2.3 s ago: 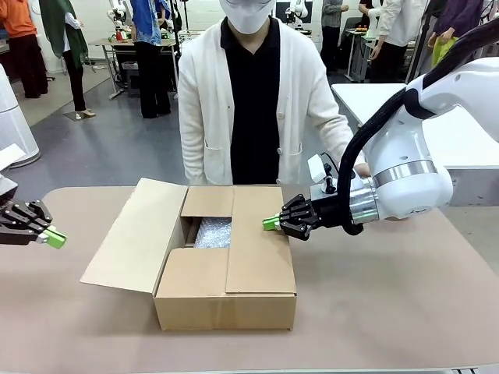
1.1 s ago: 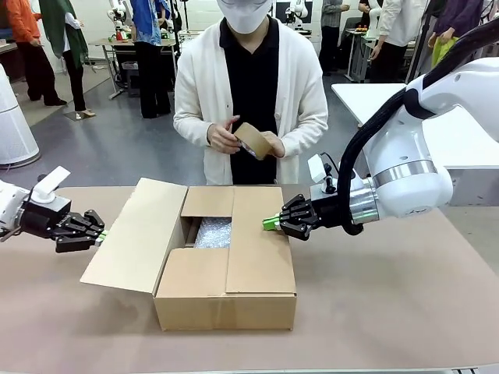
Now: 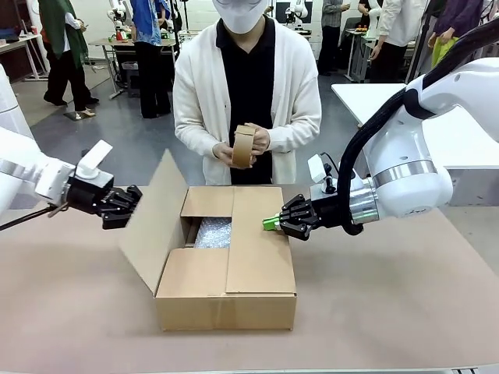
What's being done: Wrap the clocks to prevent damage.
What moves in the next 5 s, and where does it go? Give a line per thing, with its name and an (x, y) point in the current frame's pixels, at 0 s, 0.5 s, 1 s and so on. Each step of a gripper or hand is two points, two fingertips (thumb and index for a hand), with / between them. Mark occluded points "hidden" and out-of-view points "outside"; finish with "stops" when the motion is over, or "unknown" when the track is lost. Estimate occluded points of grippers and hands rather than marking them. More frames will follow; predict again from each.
brown cardboard box: (217, 251) (225, 256) stops
brown packing tape roll: (243, 146) (249, 154) (249, 156) (239, 158) (233, 178) (234, 202) (231, 206) (228, 207) stops
hand on the left: (236, 151)/(244, 164) (240, 144)/(243, 155) (242, 137)/(245, 144) (232, 140)/(235, 150) (228, 159)/(229, 174) (230, 187)/(227, 205) (224, 224)/(220, 238) (222, 277)/(218, 286) (224, 287)/(221, 301) (229, 289)/(228, 302) (242, 282)/(233, 303)
hand on the right: (245, 124)/(246, 136) (245, 132)/(249, 142) (244, 134)/(249, 144) (235, 134)/(242, 145) (230, 153)/(240, 165) (230, 178)/(242, 190) (225, 179)/(238, 190) (226, 183)/(237, 196) (224, 189)/(236, 201) (223, 191)/(237, 204) (220, 186)/(234, 201)
robot's left gripper: (158, 221)/(158, 221) (187, 230)/(187, 230) (194, 231)/(194, 231) stops

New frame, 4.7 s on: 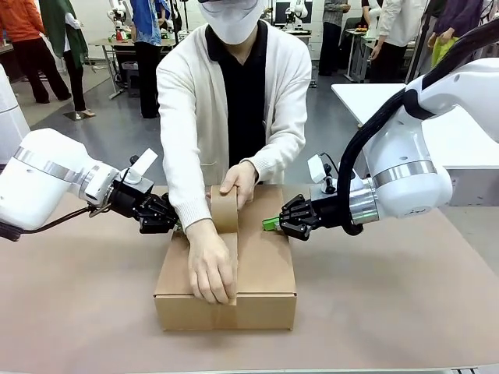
brown packing tape roll: (224, 209) (225, 207) (228, 189) (231, 176) (227, 162) (232, 167) (231, 180) (235, 184) (238, 171) (355, 170) hidden
hand on the left: (232, 287)/(232, 298) (249, 278)/(234, 306) (253, 274)/(235, 306) (253, 276)/(235, 306) (253, 275)/(235, 306) (253, 275)/(235, 305) (253, 267)/(237, 296) (253, 210)/(242, 234) (245, 185)/(247, 197) (233, 189)/(241, 200) (230, 189)/(237, 201)
hand on the right: (223, 191)/(237, 204) (218, 182)/(232, 199) (222, 166)/(236, 182) (228, 157)/(237, 169) (226, 146)/(235, 160) (232, 158)/(239, 170) (231, 173)/(239, 182) (233, 178)/(243, 185) (235, 161)/(244, 173) (342, 159)/(353, 168) (369, 182)/(381, 189)

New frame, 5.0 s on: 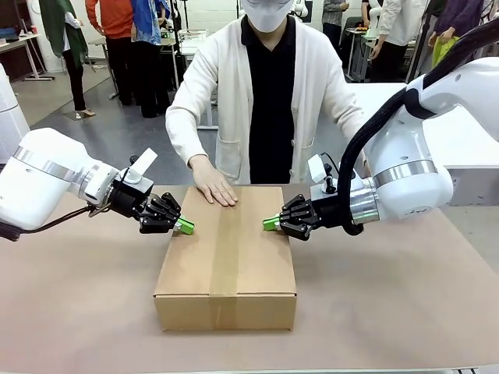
brown cardboard box: (225, 258) (225, 258) (225, 258) (225, 258) (225, 258) (225, 258) (230, 226) (235, 194) (288, 160) (346, 127) (376, 112)
hand on the left: (230, 189)/(237, 201) (213, 188)/(211, 198) outside outside outside (179, 188)/(170, 216) (187, 167)/(178, 191) (196, 146)/(186, 166) (236, 125)/(237, 144) (293, 110)/(309, 124) (341, 105)/(360, 115)
hand on the right: (369, 182)/(381, 189) (310, 190)/(317, 199) outside outside outside (294, 185)/(299, 220) (285, 165)/(293, 192) (276, 145)/(288, 165) (296, 121)/(310, 132) (320, 97)/(335, 105) (334, 89)/(346, 94)
robot's left gripper: (193, 230)/(193, 229) (193, 230)/(193, 229) (190, 225)/(191, 225) (143, 180)/(143, 180) (80, 157)/(80, 157) (81, 159)/(82, 159) (82, 159)/(82, 159) (82, 159)/(82, 159) (70, 160)/(80, 153) (64, 159)/(77, 148) (53, 158)/(77, 141)
robot's right gripper: (264, 225)/(264, 225) (264, 225)/(264, 225) (264, 220)/(264, 220) (290, 181)/(290, 181) (351, 144)/(351, 144) (357, 137)/(357, 137) (357, 137)/(357, 137) (357, 137)/(357, 137) (359, 131)/(358, 139) (358, 138)/(356, 151) (363, 133)/(361, 155)

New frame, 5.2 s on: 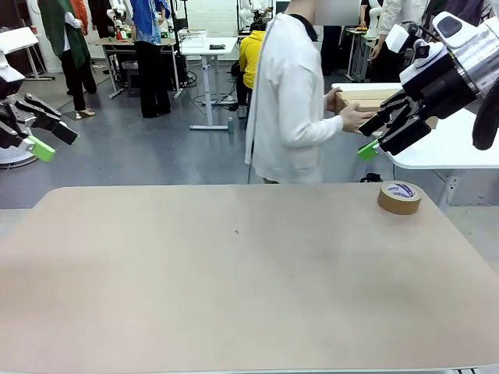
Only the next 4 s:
brown cardboard box: (386, 111) (398, 114) (409, 118) (421, 122) (424, 122) stops
hand on the left: (359, 105)/(376, 115) (369, 112)/(385, 121) (379, 119)/(395, 127) (389, 126)/(405, 133) (396, 128)/(413, 135) (400, 129)/(418, 136) stops
hand on the right: (339, 89)/(351, 93) outside outside outside outside (390, 100)/(402, 107) stops
robot's left gripper: (53, 157)/(76, 141) (54, 158)/(77, 141) (57, 151)/(76, 130) (39, 153)/(53, 134) (15, 151)/(34, 134) stops
robot's right gripper: (363, 134)/(361, 156) (364, 133)/(362, 155) (358, 126)/(359, 147) (361, 120)/(361, 143) (375, 124)/(374, 147) stops

